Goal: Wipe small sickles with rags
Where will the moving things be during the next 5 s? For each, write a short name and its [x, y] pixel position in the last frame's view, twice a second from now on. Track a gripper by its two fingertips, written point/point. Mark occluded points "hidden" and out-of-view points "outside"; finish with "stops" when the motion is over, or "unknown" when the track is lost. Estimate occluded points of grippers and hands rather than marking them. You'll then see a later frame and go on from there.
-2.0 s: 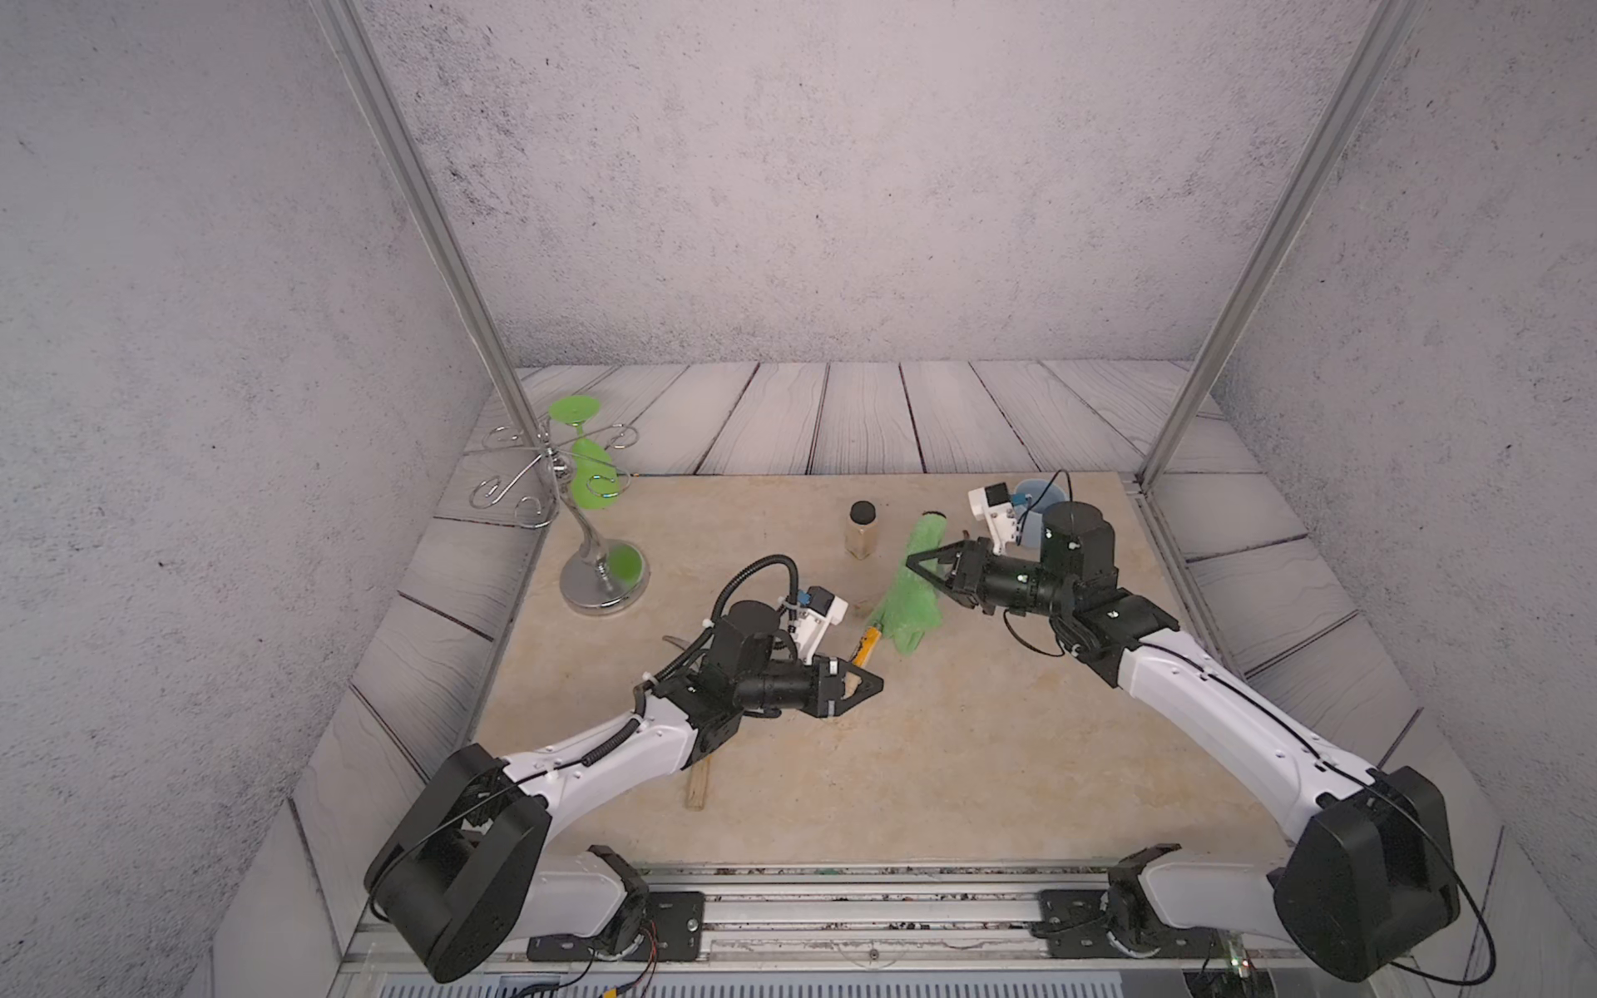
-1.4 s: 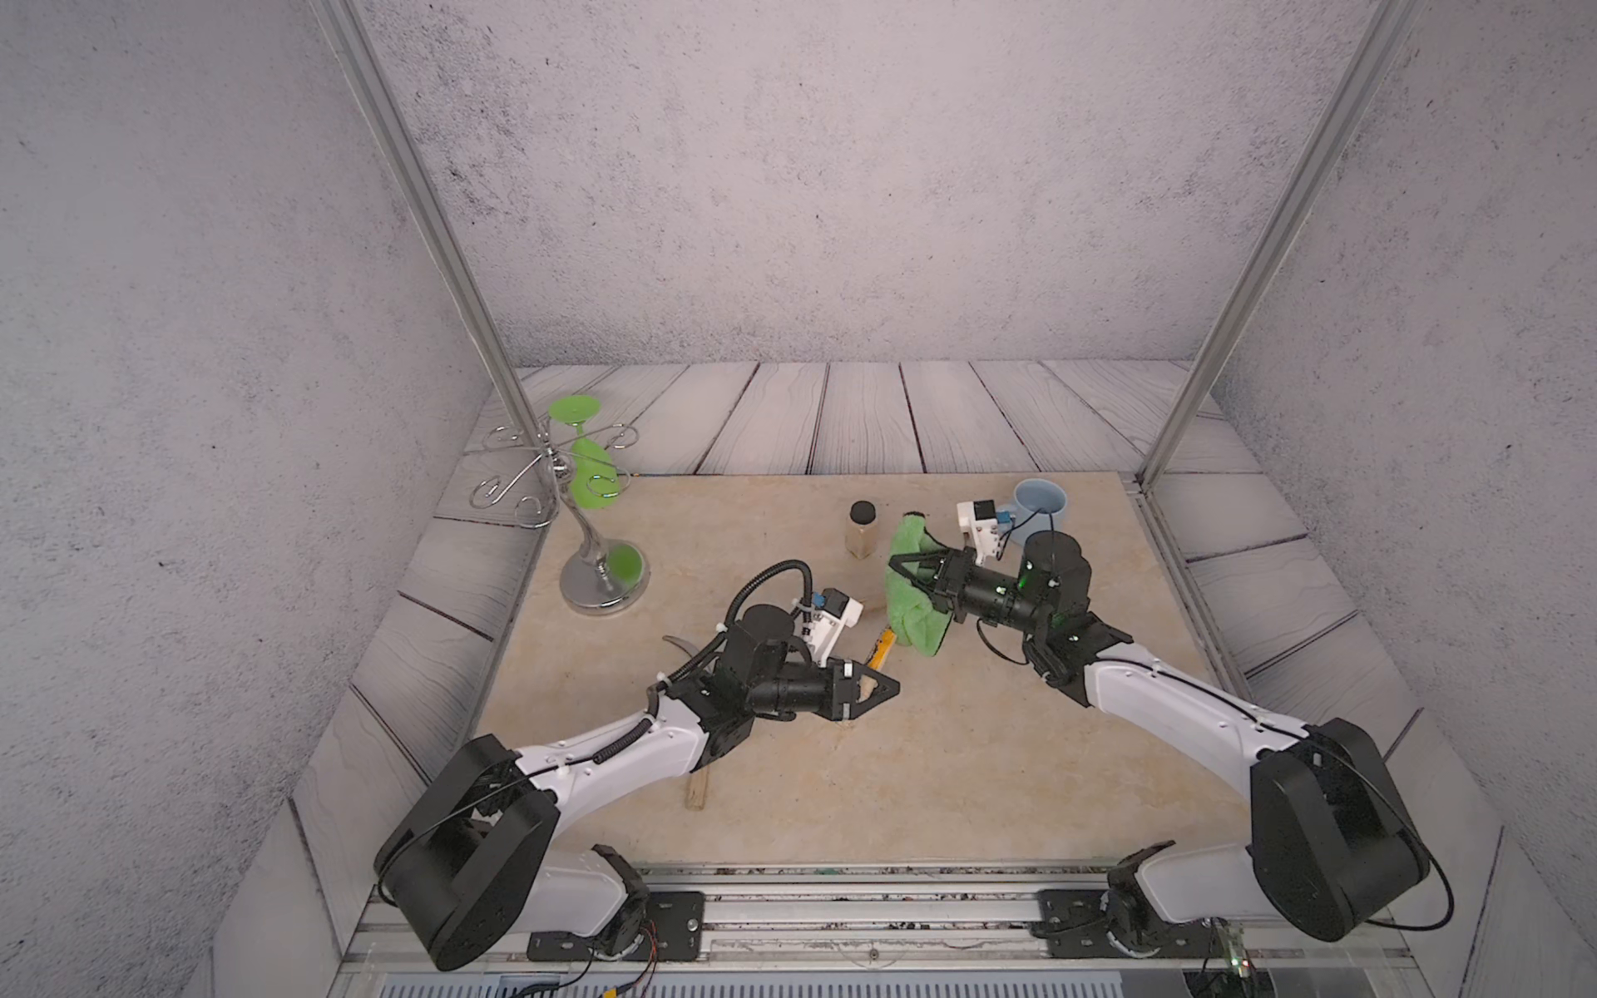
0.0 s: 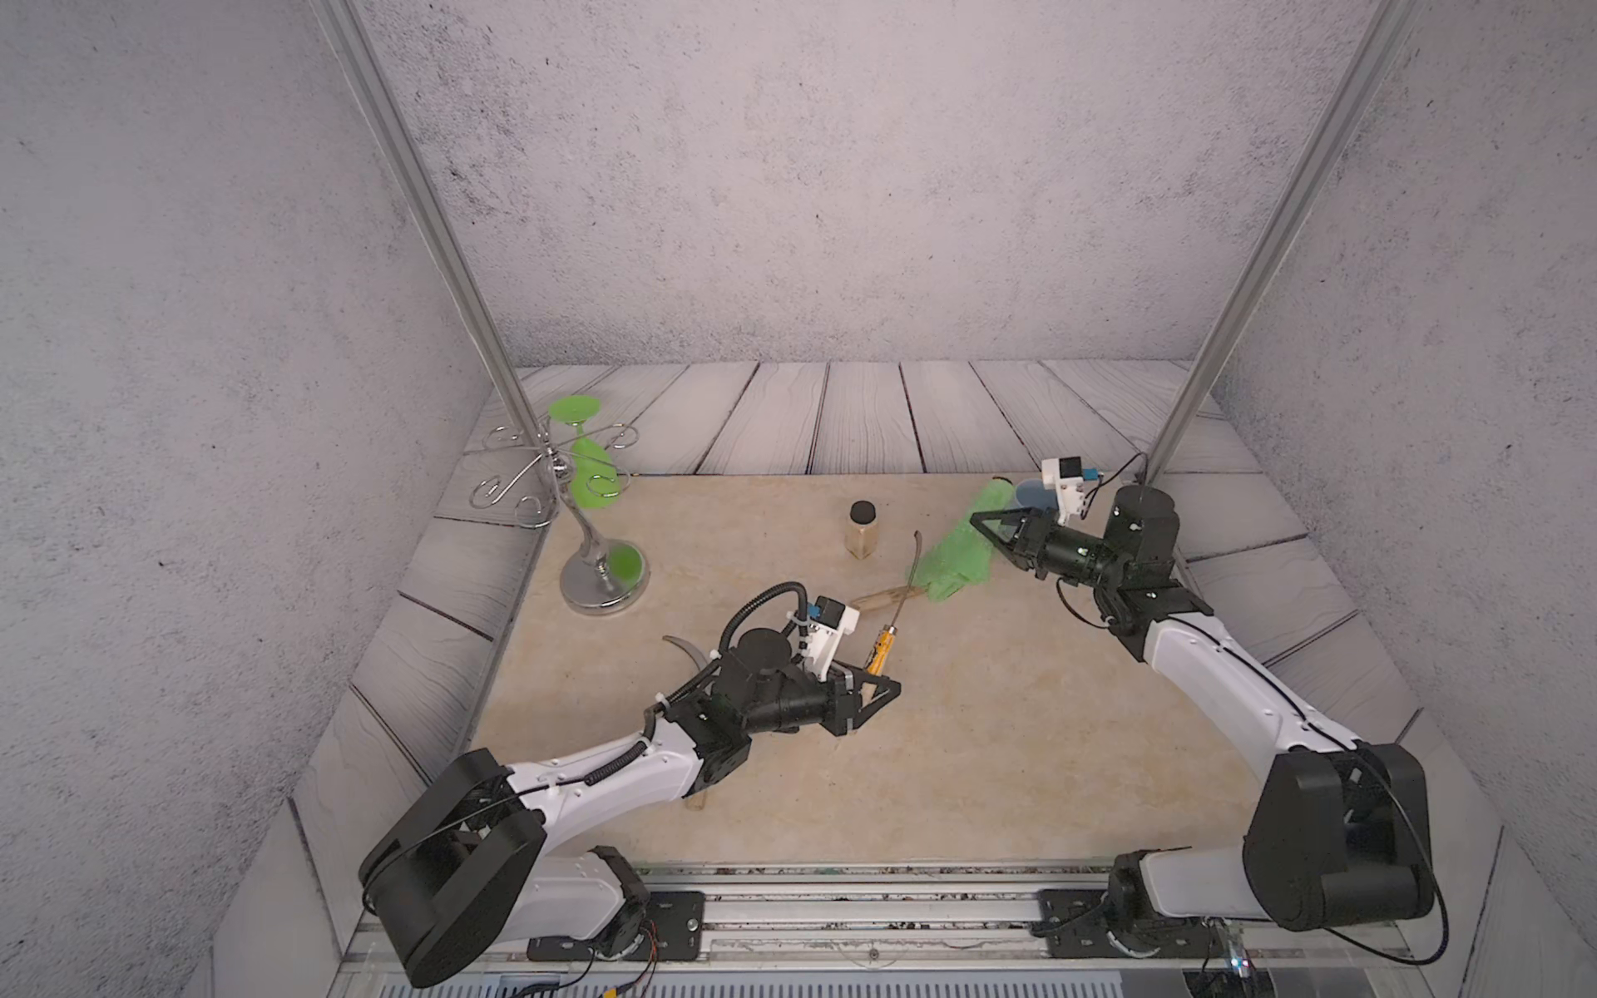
green rag: [963, 544] [951, 531] [941, 501] [931, 487] [910, 499] [966, 499] [959, 505] [957, 492] [949, 474] [943, 460] [938, 473]
small sickle with wooden handle: [893, 619] [903, 611] [916, 604] [916, 569] [891, 538] [872, 545] [900, 591] [918, 604] [920, 587] [920, 565] [908, 520]
robot's left gripper: [890, 684]/[899, 688] [906, 673]/[914, 678] [922, 666]/[930, 671] [928, 635]/[936, 639] [905, 589]/[913, 592] [883, 602]/[890, 606] [911, 659]/[918, 665] [926, 673]/[933, 679] [937, 658]/[945, 664] [931, 627]/[939, 632] [926, 584]/[933, 587]
robot's right gripper: [974, 518]/[975, 521] [961, 504]/[961, 507] [941, 493]/[940, 495] [921, 488]/[919, 490] [898, 514]/[896, 516] [980, 484]/[979, 485] [965, 477]/[965, 478] [956, 470]/[956, 471] [939, 471]/[939, 473] [928, 472]/[927, 473] [920, 482]/[919, 483]

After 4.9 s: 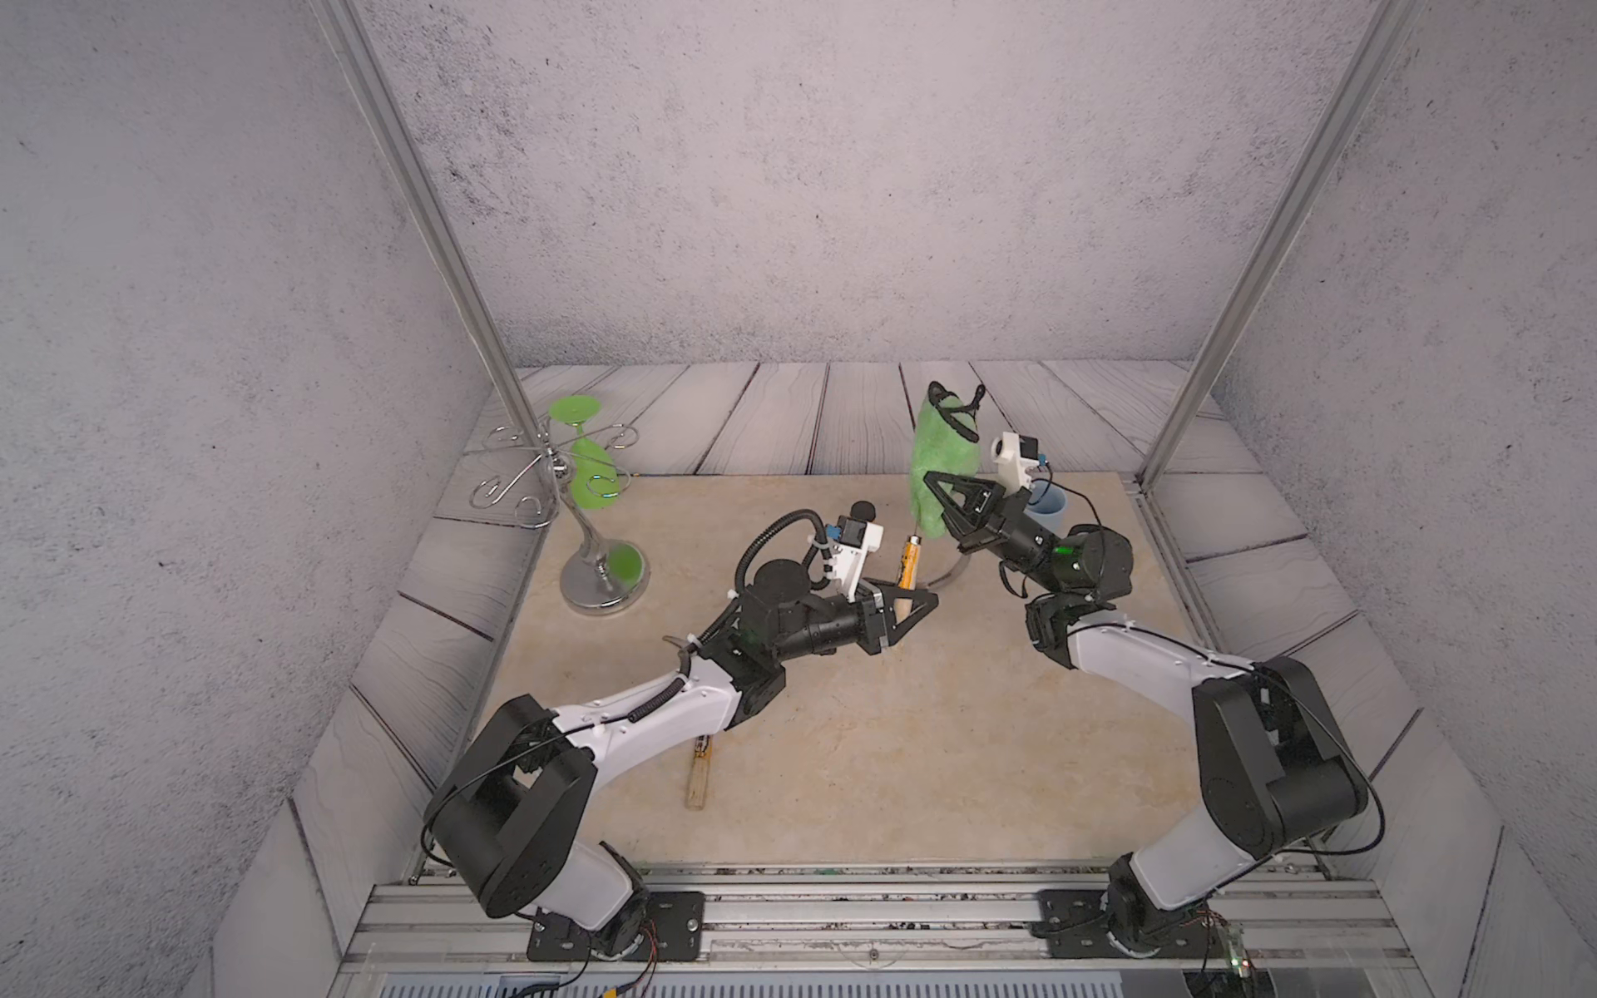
green rag: [943, 462] [916, 516] [948, 596] [991, 634] [1019, 658] [1026, 666] [1028, 670] [1028, 671] [1025, 671] stops
small sickle with wooden handle: [916, 531] [876, 474] [829, 501] [818, 537] [812, 554] [814, 551] [811, 549] [808, 550] [809, 558] stops
robot's left gripper: [929, 594]/[937, 598] [893, 530]/[899, 533] [842, 560]/[851, 562] [815, 604]/[827, 606] [808, 607]/[820, 609] [809, 591]/[821, 592] [804, 590]/[816, 590] [800, 590]/[814, 590] [798, 585]/[818, 584] [771, 560]/[797, 559] [705, 715]/[739, 713]
robot's right gripper: [923, 478]/[921, 479] [914, 516]/[913, 517] [967, 569]/[968, 569] [1005, 623]/[1008, 623] [1024, 639]/[1027, 639] [1029, 648]/[1033, 648] [1030, 653]/[1035, 653] [1029, 654]/[1035, 654] [1027, 655]/[1033, 655] [1024, 654]/[1030, 653] [1011, 651]/[1018, 651]

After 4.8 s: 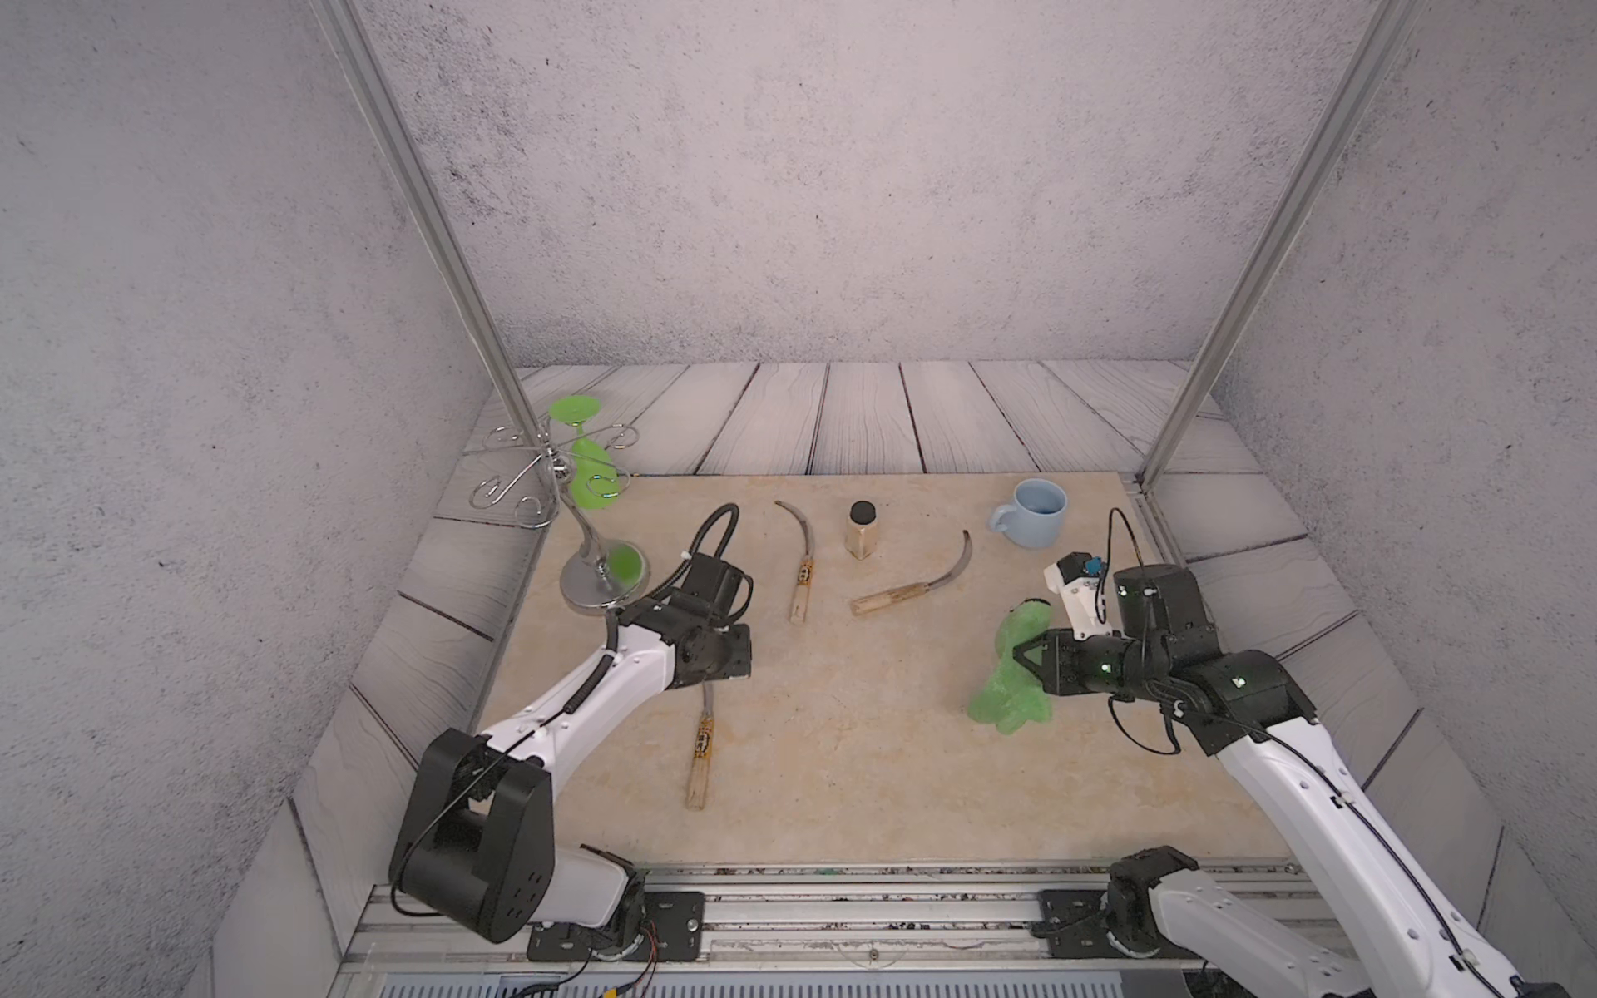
small sickle with wooden handle: [701, 729] [701, 729] [701, 729] [691, 729] [709, 709] [806, 705] [910, 720] [949, 717] stops
robot's left gripper: [714, 663]/[745, 660] [675, 762]/[712, 756] [680, 790]/[716, 783] [693, 799]/[711, 796] [702, 787]/[719, 784] [775, 774]/[792, 779] [857, 797]/[871, 810] [894, 776]/[907, 788] [908, 760]/[921, 771] [911, 746]/[929, 757] [917, 744]/[929, 751]

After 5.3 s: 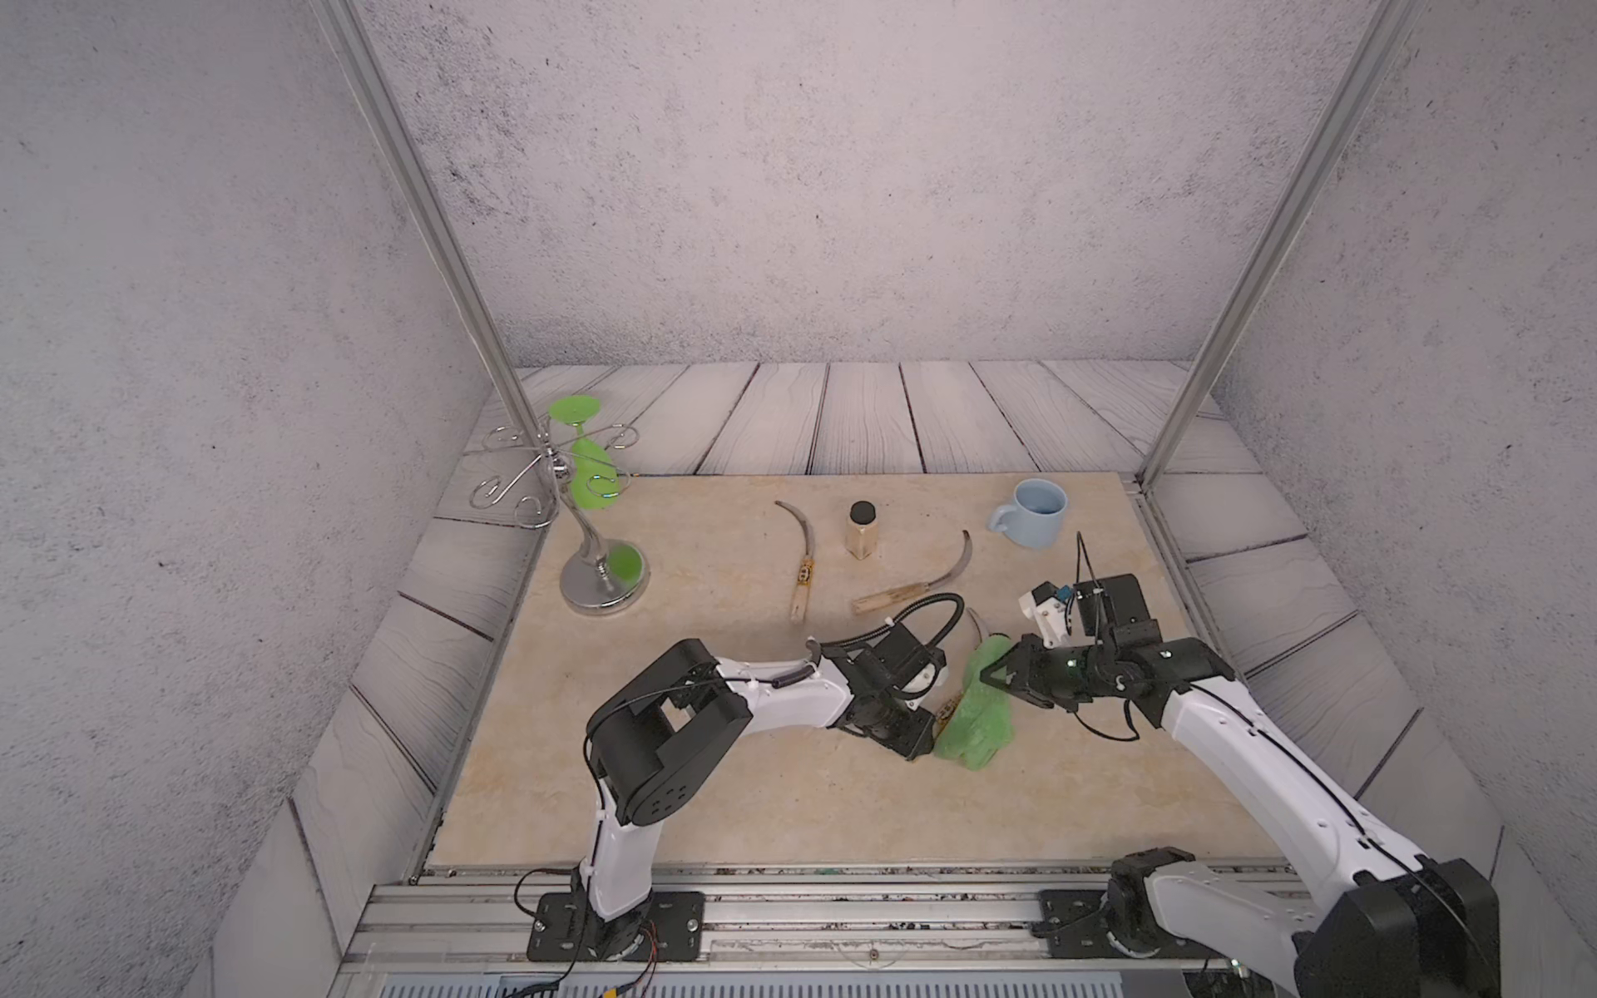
green rag: [981, 706] [972, 708] [964, 712] [960, 719] [967, 696] [981, 679] [959, 702] [972, 688] [987, 674] [1015, 664] [1030, 634]
robot's right gripper: [982, 676]/[988, 679] [956, 678]/[965, 684] [945, 695]/[968, 707] [939, 717]/[944, 719] [962, 688]/[966, 689] [975, 663]/[978, 664] [937, 713]/[940, 715] [948, 688]/[951, 690] [975, 667]/[978, 668] [1020, 652]/[1024, 653] [1034, 633]/[1038, 635]

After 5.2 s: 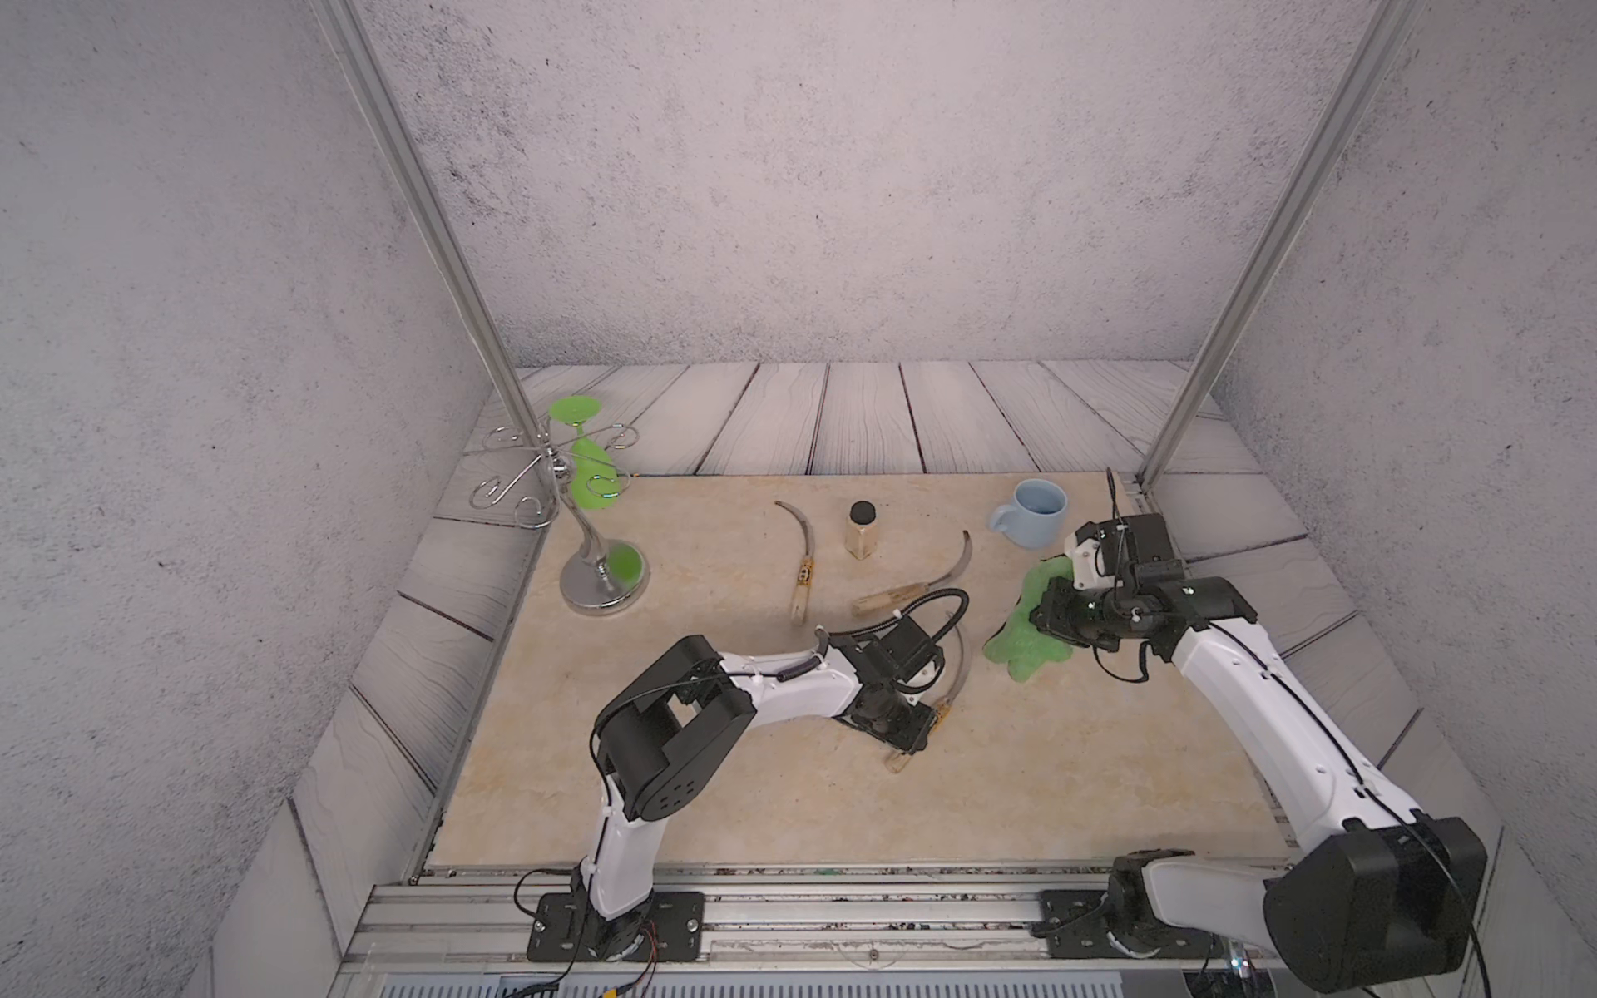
green rag: [1033, 621] [1009, 607] [992, 613] [985, 637] [978, 655] [972, 672] [967, 650] [964, 622] [963, 636] [961, 678] [1018, 686]
robot's right gripper: [1033, 616]/[1037, 618] [1002, 585]/[1006, 587] [971, 613]/[974, 614] [966, 632]/[969, 633] [956, 662]/[959, 663] [973, 690]/[977, 691] [965, 584]/[969, 585] [955, 623]/[959, 623] [953, 641]/[958, 641] [949, 685]/[953, 685] [994, 668]/[999, 669]

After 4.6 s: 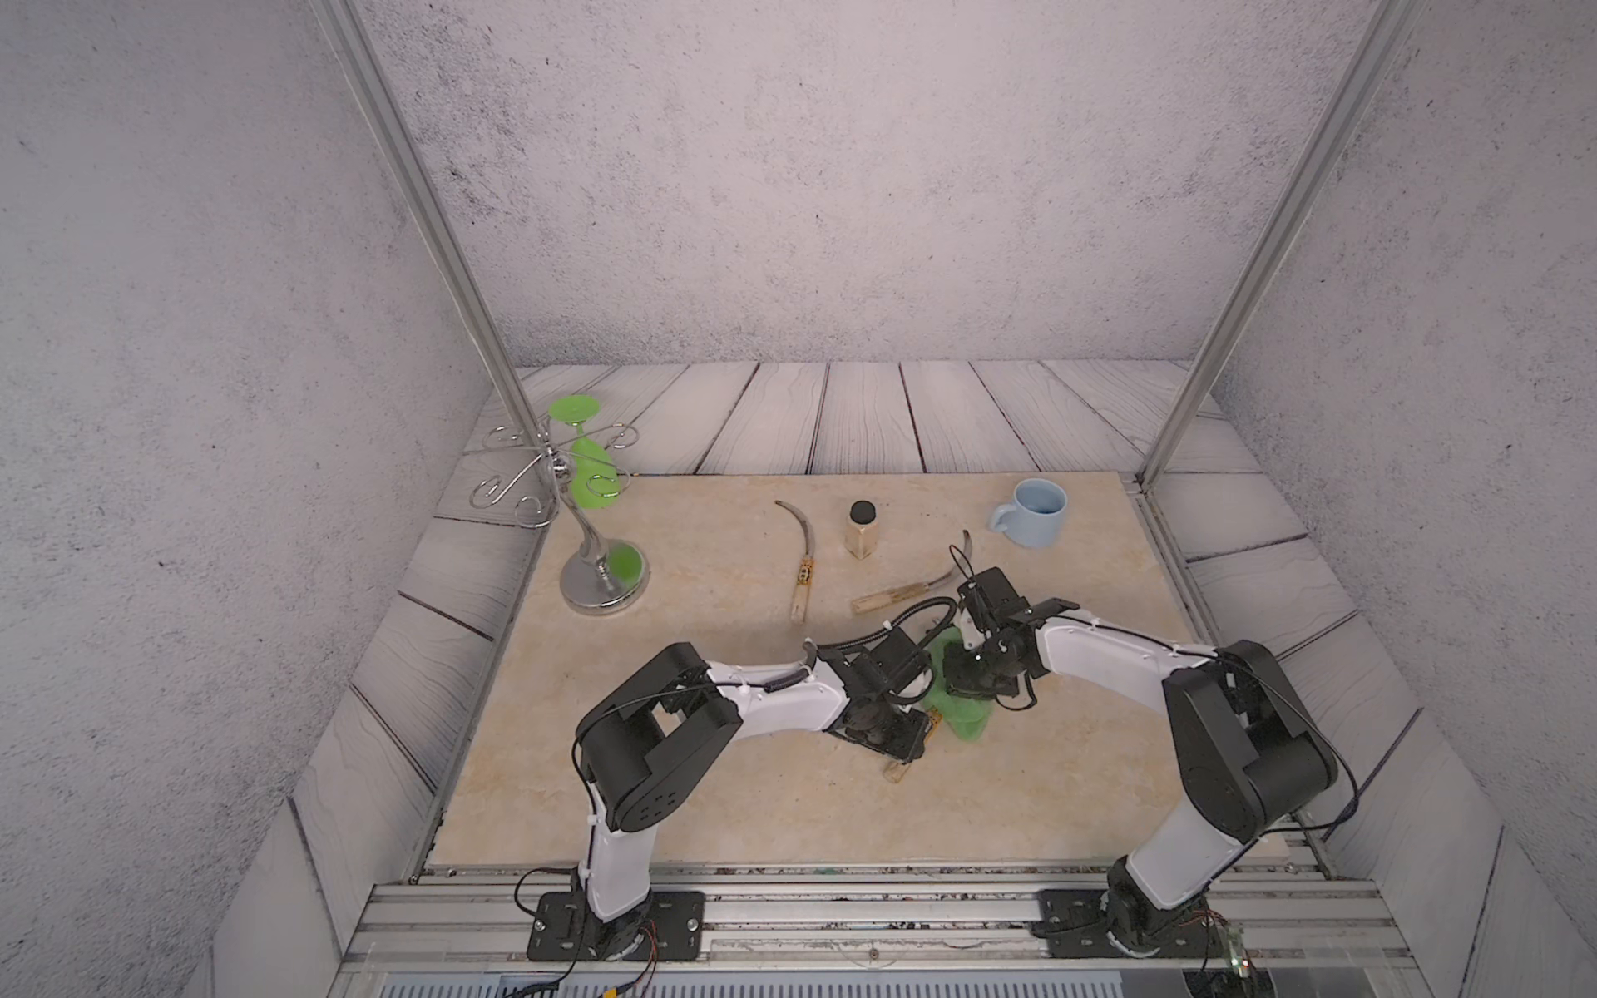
green rag: [961, 684] [1026, 687] [1046, 682] [998, 665] [976, 649] [960, 635] [953, 642] [952, 662] [970, 673] [998, 690] [1014, 700]
small sickle with wooden handle: [933, 709] [932, 705] [931, 704] [931, 704] [931, 704] [931, 704] [931, 704] [929, 702] [915, 689] [901, 680] [900, 679]
robot's left gripper: [906, 747]/[919, 752] [905, 743]/[917, 747] [905, 742]/[918, 747] [905, 742]/[918, 747] [905, 742]/[918, 747] [905, 742]/[918, 746] [905, 741]/[917, 745] [903, 739]/[916, 744] [892, 730]/[905, 734] [876, 720]/[896, 726] [891, 703]/[908, 710]
robot's right gripper: [947, 693]/[952, 693] [1010, 657]/[1015, 659] [1057, 675]/[1065, 675] [980, 653]/[988, 654] [932, 616]/[942, 618] [923, 622]/[930, 624] [926, 652]/[933, 653] [928, 665]/[934, 667] [958, 679]/[965, 681] [1003, 670]/[1012, 673] [1018, 686]/[1027, 688]

